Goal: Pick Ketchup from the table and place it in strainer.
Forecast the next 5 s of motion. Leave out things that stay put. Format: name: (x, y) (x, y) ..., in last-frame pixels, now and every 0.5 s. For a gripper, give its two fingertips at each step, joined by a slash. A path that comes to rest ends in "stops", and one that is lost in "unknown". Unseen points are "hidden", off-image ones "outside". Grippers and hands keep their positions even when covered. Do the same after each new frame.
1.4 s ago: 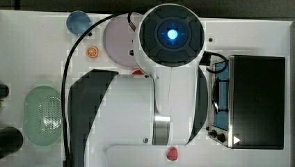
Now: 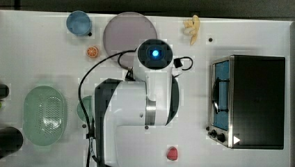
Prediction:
red ketchup bottle: hidden (140, 89) (140, 89) (141, 88) (142, 87) (140, 87) hidden (118, 87) (80, 99) (50, 110) (48, 110)
gripper: (158, 91)/(136, 82) (155, 79)/(133, 78) (152, 86)/(133, 88) (151, 93)/(133, 95) (152, 91)/(134, 93) (148, 90)/(135, 92) (149, 92)/(134, 95) (132, 86)/(112, 89) (83, 104)/(64, 105) (49, 117)/(32, 115) (51, 116)/(28, 113)

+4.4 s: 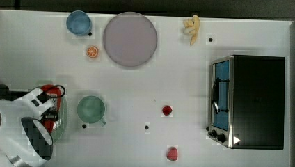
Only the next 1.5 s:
gripper: (53, 115)/(35, 114) (48, 116)/(25, 113) (64, 118)/(42, 113) (82, 103)/(58, 92)

